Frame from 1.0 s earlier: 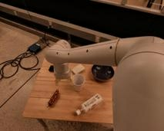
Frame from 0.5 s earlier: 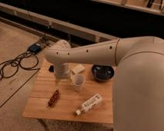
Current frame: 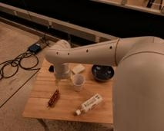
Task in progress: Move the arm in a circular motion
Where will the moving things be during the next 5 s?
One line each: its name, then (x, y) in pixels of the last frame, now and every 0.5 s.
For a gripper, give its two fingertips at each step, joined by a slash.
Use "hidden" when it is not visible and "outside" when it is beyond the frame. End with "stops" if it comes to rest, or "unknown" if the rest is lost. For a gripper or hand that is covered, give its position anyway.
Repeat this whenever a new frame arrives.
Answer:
robot's right gripper: (58, 86)/(74, 85) (58, 86)/(74, 85) (58, 86)/(74, 85) (62, 87)/(78, 86) (79, 84)/(95, 86) (94, 73)/(109, 76) (92, 62)/(106, 65) (74, 58)/(88, 58) (55, 66)/(68, 62) (45, 83)/(58, 75) (51, 92)/(67, 84)

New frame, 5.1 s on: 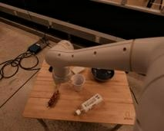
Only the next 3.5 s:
robot's right gripper: (55, 92)/(71, 86) (80, 87)/(97, 86) (97, 74)/(112, 74) (93, 62)/(107, 61) (74, 59)/(87, 55) (55, 66)/(68, 61) (44, 83)/(59, 77) (57, 92)/(73, 89)

